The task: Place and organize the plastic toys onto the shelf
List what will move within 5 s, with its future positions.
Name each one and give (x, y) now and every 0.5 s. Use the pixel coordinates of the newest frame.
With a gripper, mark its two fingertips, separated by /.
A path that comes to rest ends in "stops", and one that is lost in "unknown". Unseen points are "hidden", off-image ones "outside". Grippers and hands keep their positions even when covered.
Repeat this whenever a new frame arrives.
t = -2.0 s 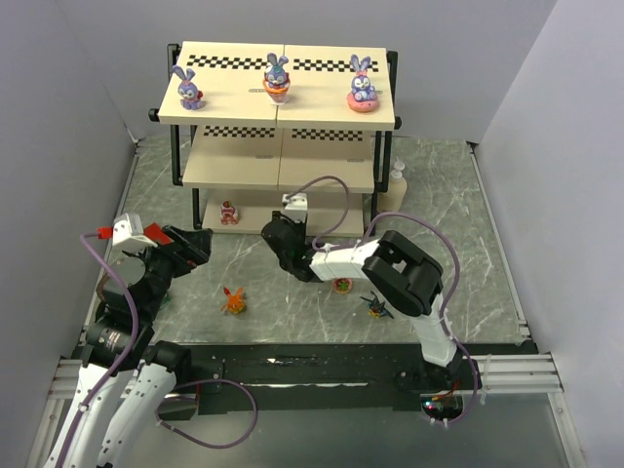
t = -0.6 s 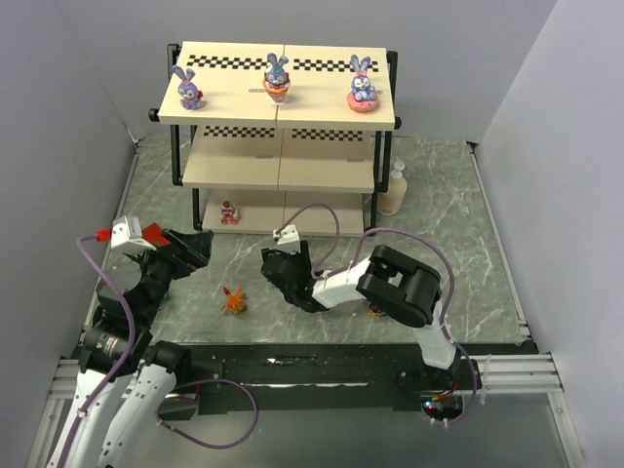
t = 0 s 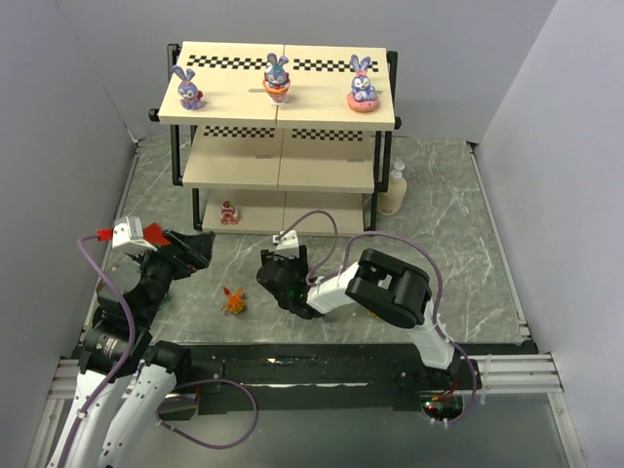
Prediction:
robot's left gripper: (184, 241)/(211, 232) (185, 248)/(213, 243) (189, 250)/(216, 246) (189, 251)/(216, 247) (189, 251)/(216, 247) (188, 251)/(215, 247) (188, 251)/(215, 247) (188, 251)/(215, 247) (190, 251)/(217, 247) (191, 251)/(218, 247) (194, 248)/(217, 234)
robot's right gripper: (273, 259)/(296, 256) (273, 255)/(297, 256) (281, 253)/(300, 256) (282, 253)/(299, 255) (277, 252)/(294, 250) (276, 241)/(293, 238) (275, 227)/(292, 228) (275, 225)/(293, 226) (273, 220)/(290, 222) (274, 222)/(291, 224) (273, 230)/(290, 229)

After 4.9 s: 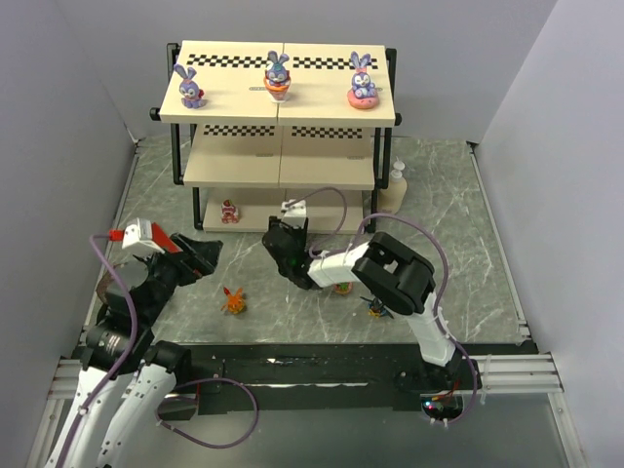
red and white bear toy: hidden (284, 232) (284, 251) (281, 264) stops
robot's left gripper: (193, 251)/(219, 241) (197, 233)/(213, 211) (213, 245)/(232, 226) (218, 249)/(237, 230) (230, 253)/(252, 236) (252, 260)/(271, 239) (267, 273)/(274, 243) (277, 276)/(284, 249) (279, 275)/(285, 254) (279, 274)/(285, 250) (278, 269)/(282, 250)
robot's right gripper: (276, 227)/(293, 227) (276, 224)/(294, 222) (272, 263)/(288, 257) (270, 265)/(287, 260) (265, 269)/(294, 258) (286, 257)/(318, 251) (323, 251)/(354, 255) (336, 253)/(367, 258) (341, 255)/(371, 261) stops

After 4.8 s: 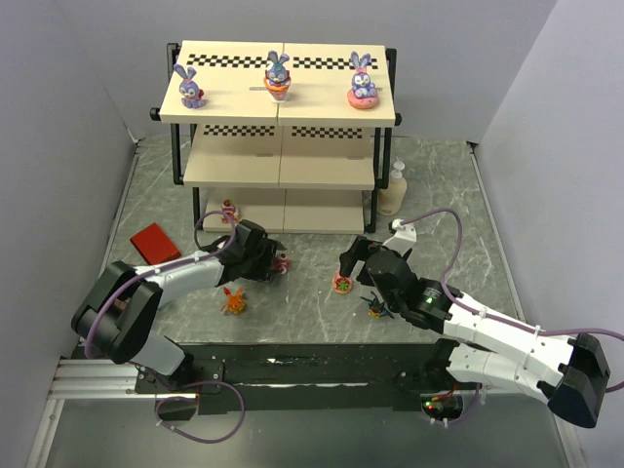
red and white bear toy: (281, 264) (280, 262) (280, 250) (280, 235) (281, 229) (282, 224) (282, 221) stops
robot's left gripper: (279, 271)/(283, 250) (279, 264)/(282, 250) (278, 257)/(280, 244) (278, 234)/(281, 221) (281, 227)/(285, 215) (283, 224)/(286, 212) (280, 222)/(283, 210) stops

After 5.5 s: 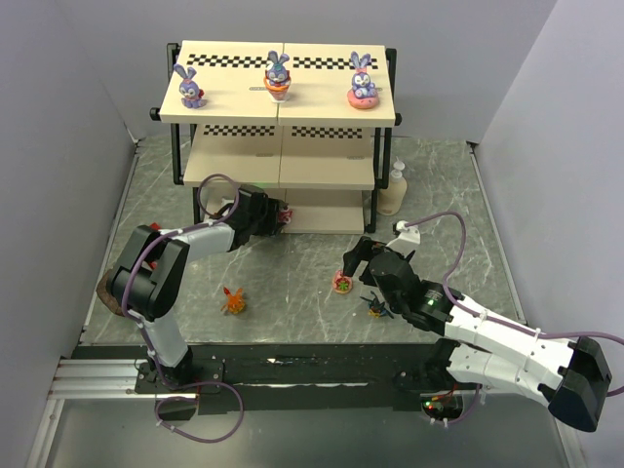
robot's left gripper: (283, 223)/(286, 205) (284, 223)/(286, 204) (285, 224)/(287, 201) (285, 225)/(288, 199) (285, 228)/(288, 201) (286, 235)/(291, 209) (284, 233)/(288, 206) (281, 245)/(289, 218) (240, 250)/(254, 225) (188, 248)/(208, 224) (177, 250)/(199, 226)
robot's right gripper: (346, 254)/(375, 261) (346, 255)/(375, 261) (346, 255)/(375, 261) (346, 255)/(375, 262) (345, 256)/(374, 262) (344, 256)/(373, 263) (344, 257)/(373, 263) (339, 264)/(368, 267) (335, 283)/(362, 283) (335, 284)/(353, 284) (335, 286)/(349, 286)

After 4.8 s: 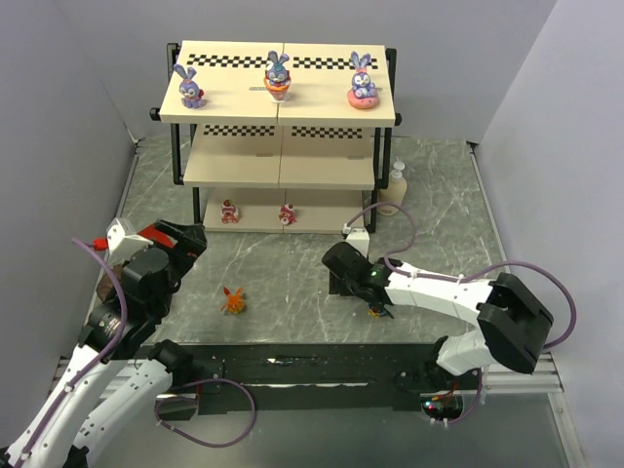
pink strawberry tart toy: hidden hidden (331, 263) hidden hidden hidden hidden hidden hidden hidden (338, 215)
robot's right gripper: (333, 284)/(350, 284) (340, 281)/(341, 281) (334, 260)/(335, 260) (340, 236)/(341, 236) (339, 227)/(340, 227) (338, 226)/(339, 226) (338, 221)/(340, 221) (338, 222)/(343, 223) (334, 221)/(347, 223) (334, 217)/(355, 222) (348, 238)/(348, 238)

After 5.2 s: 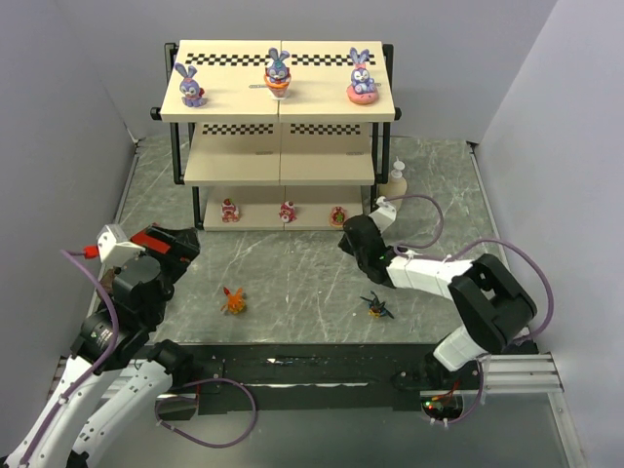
robot's left gripper: (171, 253)/(192, 229) (170, 252)/(192, 228) (171, 252)/(194, 228) (171, 252)/(194, 228) (172, 254)/(194, 232) (178, 261)/(203, 243) (180, 261)/(206, 245) (180, 261)/(206, 245) (180, 261)/(206, 245) (181, 261)/(207, 245) (185, 261)/(211, 246)
robot's right gripper: (346, 235)/(346, 235) (343, 225)/(343, 225) (341, 218)/(341, 218) (346, 220)/(346, 220) (347, 235)/(374, 249) (374, 294)/(403, 309) (375, 302)/(396, 314) (372, 299)/(388, 308) (375, 296)/(385, 302) (374, 292)/(387, 299) (369, 286)/(379, 289)

